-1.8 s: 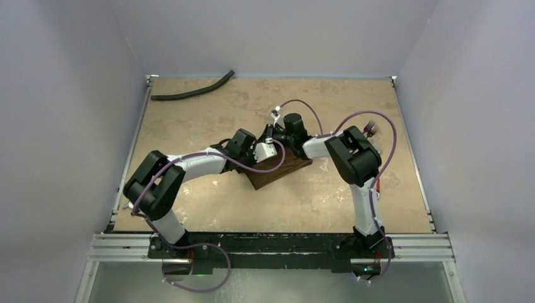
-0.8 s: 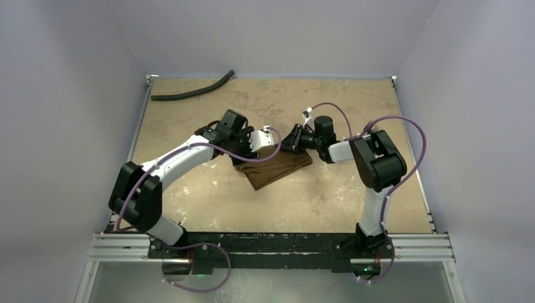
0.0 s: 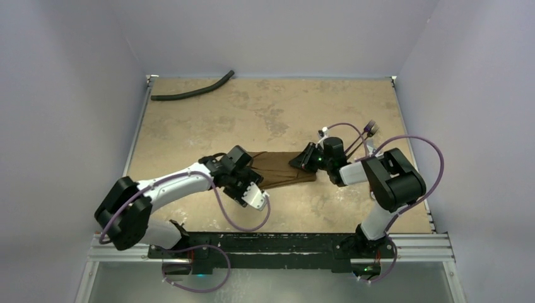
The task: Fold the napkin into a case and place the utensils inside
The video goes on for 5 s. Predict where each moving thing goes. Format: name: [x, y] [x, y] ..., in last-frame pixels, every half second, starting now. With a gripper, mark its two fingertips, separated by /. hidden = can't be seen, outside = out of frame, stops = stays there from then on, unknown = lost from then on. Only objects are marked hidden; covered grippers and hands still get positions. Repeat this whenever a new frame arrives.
left gripper: [255, 186]/[261, 178] [248, 196]/[254, 191] [248, 197]/[252, 192] [251, 189]/[254, 184] [251, 187]/[253, 182] [247, 193]/[250, 188] [247, 192]/[251, 188] [248, 189]/[250, 179] [250, 189]/[248, 174] [249, 191]/[251, 181] [249, 191]/[252, 185]
right gripper: [293, 167]/[289, 162] [280, 144]/[277, 140] [263, 160]/[260, 156] [262, 165]/[259, 161] [262, 166]/[259, 162] [259, 168]/[256, 163] [258, 172]/[255, 168] [260, 172]/[257, 169] [260, 173]/[257, 170] [261, 174]/[258, 171] [268, 178]/[264, 173]

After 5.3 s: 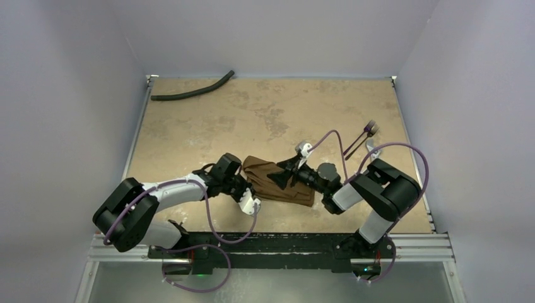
left gripper: [249, 189]/[252, 185] [250, 185]/[252, 181] [249, 184]/[252, 180] [245, 187]/[246, 179] [241, 191]/[241, 176] [239, 194]/[236, 173] [246, 190]/[244, 172] [249, 188]/[249, 179] stops
right gripper: [273, 182]/[268, 174] [266, 200]/[270, 181] [260, 207]/[262, 195] [260, 207]/[262, 197] [262, 205]/[264, 196] [264, 202]/[266, 196] [264, 201]/[266, 195] [263, 201]/[265, 194] [260, 202]/[263, 194] [258, 202]/[260, 193] [257, 202]/[259, 192]

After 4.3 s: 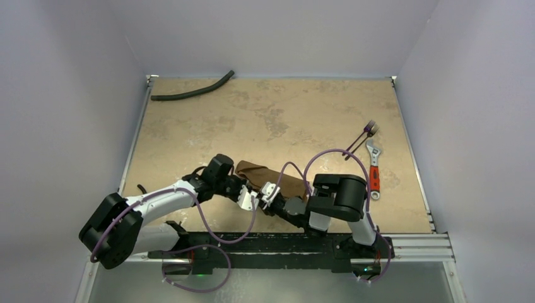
left gripper: [247, 187]/[248, 182] [247, 187]/[248, 182] [246, 187]/[247, 182] [246, 187]/[247, 182] [246, 187]/[247, 182] [245, 183]/[245, 178] [243, 177]/[243, 172] [245, 175]/[245, 170] [250, 178]/[250, 173] stops
right gripper: [258, 203]/[261, 194] [257, 202]/[259, 193] [256, 201]/[258, 191] [255, 200]/[257, 190] [255, 195]/[256, 187] [255, 193]/[256, 187] [255, 193]/[255, 188] [255, 193]/[255, 189] [258, 194]/[258, 190] [261, 193]/[261, 189] [262, 189]/[262, 184]

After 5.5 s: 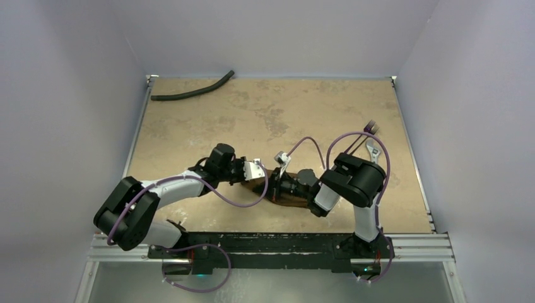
right gripper: [262, 188]/[262, 183] [262, 181]/[262, 176] [261, 182]/[261, 177] stops

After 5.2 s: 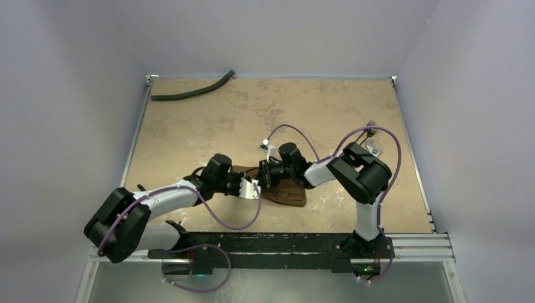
left gripper: [247, 187]/[250, 179] [247, 187]/[249, 172] [248, 184]/[248, 167] [249, 181]/[248, 165] [249, 181]/[248, 170] [249, 181]/[248, 173] [247, 181]/[248, 175] [247, 182]/[248, 176] stops

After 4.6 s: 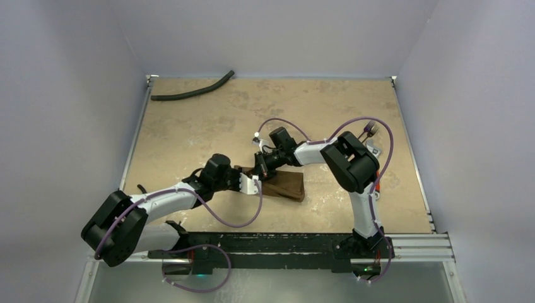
left gripper: [247, 183]/[248, 177] [244, 186]/[247, 180] [243, 186]/[246, 180] [245, 184]/[247, 178] [249, 181]/[251, 174] [249, 182]/[250, 175] [248, 184]/[249, 177] [248, 177]/[246, 163] [245, 175]/[243, 163] [247, 176]/[245, 168] [248, 176]/[247, 169]

